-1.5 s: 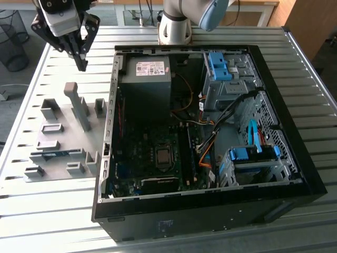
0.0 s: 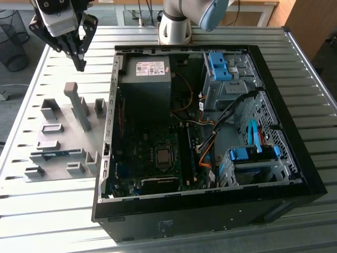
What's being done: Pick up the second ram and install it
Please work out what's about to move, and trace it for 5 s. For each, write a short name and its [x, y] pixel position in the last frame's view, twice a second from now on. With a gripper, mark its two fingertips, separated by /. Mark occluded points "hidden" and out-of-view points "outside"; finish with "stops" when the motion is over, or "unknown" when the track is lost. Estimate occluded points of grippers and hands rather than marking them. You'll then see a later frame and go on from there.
black two-finger gripper: [78, 70]/[82, 71] [76, 70]/[80, 71] [74, 70]/[78, 71] [71, 71]/[75, 71] [68, 71]/[72, 71] [65, 71]/[68, 71] [62, 71]/[65, 72] [59, 71]/[63, 72] [56, 71]/[60, 72] [54, 71]/[57, 72] [52, 72]/[55, 72]

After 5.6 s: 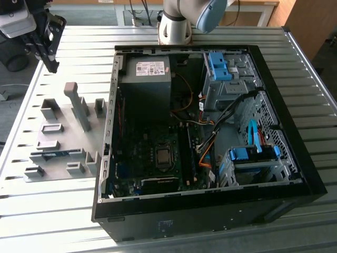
black two-finger gripper: [51, 72]/[55, 72] [49, 72]/[52, 72] [47, 72]/[50, 73] [45, 72]/[48, 73] [43, 73]/[47, 73] [41, 73]/[45, 73] [39, 74]/[42, 75] [36, 79]/[40, 79] [31, 86]/[35, 87] [30, 90]/[33, 91] [29, 91]/[33, 92]

